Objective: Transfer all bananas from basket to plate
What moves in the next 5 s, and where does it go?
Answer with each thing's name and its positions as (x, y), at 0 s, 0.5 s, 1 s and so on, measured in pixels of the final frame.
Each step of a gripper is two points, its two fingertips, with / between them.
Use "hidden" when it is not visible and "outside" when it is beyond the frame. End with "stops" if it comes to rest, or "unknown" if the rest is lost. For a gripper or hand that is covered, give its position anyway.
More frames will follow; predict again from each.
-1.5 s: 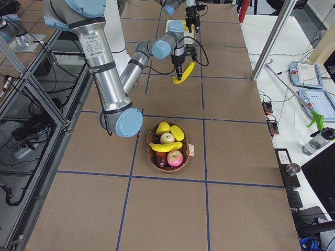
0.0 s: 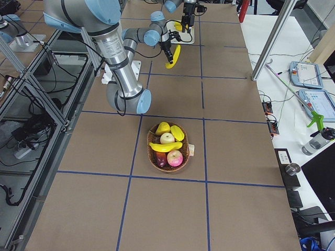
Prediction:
curved yellow banana: (174, 58) (173, 55) (172, 53) (172, 53) (172, 52) (172, 52) (172, 52) (172, 52) (172, 52) (177, 47) (183, 40)
robot's left gripper: (183, 34)/(188, 34) (178, 38)/(183, 39) (175, 41)/(178, 42) (174, 42)/(177, 43) (173, 43)/(176, 44) (173, 43)/(176, 44) (173, 44)/(175, 45) (172, 44)/(174, 45) (172, 44)/(174, 45) (173, 44)/(175, 45) (182, 39)/(184, 40)
robot's right gripper: (170, 61)/(171, 63) (169, 57)/(170, 59) (168, 56)/(170, 59) (168, 56)/(169, 58) (168, 55)/(169, 58) (168, 55)/(169, 58) (168, 55)/(169, 57) (168, 55)/(170, 57) (168, 55)/(169, 57) (166, 52)/(170, 58) (164, 50)/(169, 57)

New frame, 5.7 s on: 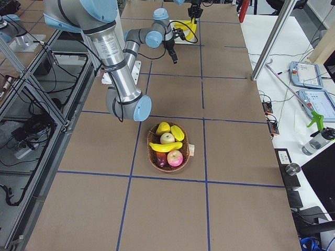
curved yellow banana: (192, 30) (190, 28) (187, 25) (184, 23) stops
robot's left gripper: (191, 23)/(194, 24) (184, 20)/(186, 20) (181, 21)/(183, 22) (181, 22)/(183, 23) (184, 21)/(188, 23) (189, 16)/(195, 18) (191, 17)/(196, 19) (191, 18)/(195, 20) stops
robot's right gripper: (172, 56)/(176, 64) (177, 64)/(182, 73) (178, 66)/(182, 75) (178, 66)/(182, 75) (178, 67)/(182, 76) (177, 69)/(182, 78) (173, 86)/(178, 97) (164, 115)/(170, 126) (161, 136)/(166, 146) (158, 143)/(164, 152) (158, 145)/(164, 153)

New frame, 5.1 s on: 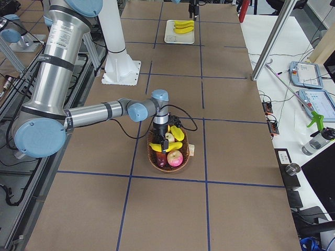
long yellow banana: (166, 147) (170, 143) (175, 139) (178, 118) (181, 92) (184, 66) (181, 60) (178, 54) (178, 53) stops
pale yellow apple: (167, 139) (164, 139) (160, 139) stops
robot's left gripper: (190, 19)/(194, 22) (190, 20)/(193, 22) (189, 20)/(193, 23) (189, 23)/(192, 25) (189, 28)/(193, 29) (186, 35)/(192, 37) (184, 40)/(192, 43) (182, 45)/(190, 48) (180, 47)/(188, 50) stops
robot's right gripper: (159, 146)/(164, 153) (162, 148)/(164, 152) (169, 145)/(171, 150) (180, 117)/(182, 122) (182, 86)/(184, 91) (180, 69)/(181, 73) (177, 61)/(178, 64) (175, 56)/(176, 60) (174, 55)/(175, 58) stops

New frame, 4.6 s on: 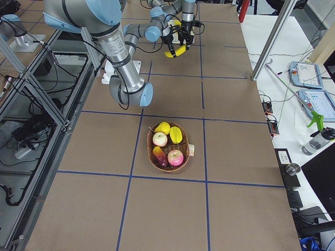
long yellow banana: (177, 52) (176, 51) (176, 50) (178, 45) (180, 37) (183, 28) (183, 30) (183, 31) stops
robot's left gripper: (181, 48)/(187, 51) (182, 49)/(185, 51) (182, 49)/(185, 50) (185, 44)/(189, 45) (187, 33)/(189, 34) (185, 27)/(187, 29) (186, 29)/(187, 31) (186, 30)/(188, 32) (186, 26)/(190, 29) (188, 14)/(189, 18) (188, 1)/(186, 6)
robot's right gripper: (174, 54)/(175, 57) (174, 52)/(175, 56) (171, 46)/(174, 54) (171, 47)/(173, 56) (176, 59)/(179, 68) (180, 80)/(186, 89) (180, 97)/(188, 107) (179, 105)/(188, 115) (178, 112)/(188, 122) (172, 129)/(182, 141) (164, 147)/(174, 162)

